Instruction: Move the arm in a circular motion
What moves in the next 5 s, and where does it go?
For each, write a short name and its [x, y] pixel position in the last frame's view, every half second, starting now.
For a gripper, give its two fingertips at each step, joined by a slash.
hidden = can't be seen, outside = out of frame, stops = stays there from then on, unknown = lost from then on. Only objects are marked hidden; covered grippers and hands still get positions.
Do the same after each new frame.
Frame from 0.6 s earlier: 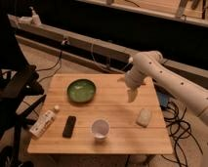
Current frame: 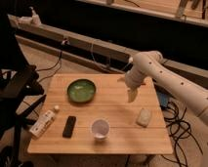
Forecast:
robot's right gripper: [129, 102]/[119, 83] [129, 102]/[119, 83] [129, 102]/[119, 83] [129, 102]/[120, 84] [129, 101]/[124, 90] [123, 101]/[118, 90] [128, 104]/[123, 92] [128, 99]/[127, 95] [137, 92]/[137, 91] [144, 84]/[142, 80] [144, 91]/[141, 82]

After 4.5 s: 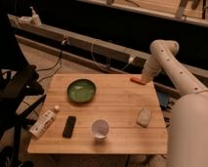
robot's right gripper: [144, 84]/[142, 80] [144, 91]/[141, 82] [149, 95]/[145, 84] [150, 98]/[146, 87] [149, 98]/[144, 87] [145, 96]/[144, 92] [128, 94]/[127, 93] [110, 87]/[109, 85] [113, 93]/[107, 82] [120, 94]/[114, 83] [127, 92]/[123, 84]

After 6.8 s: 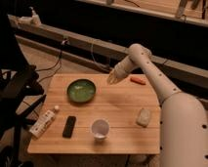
robot's right gripper: [111, 89]/[107, 83] [118, 89]/[115, 83] [119, 87]/[118, 86] [122, 81]/[122, 80] [135, 85]/[133, 79] [134, 90]/[131, 79] [138, 91]/[134, 79] [137, 89]/[135, 82] [144, 93]/[144, 92] [142, 106]/[140, 101] [143, 107]/[138, 94]

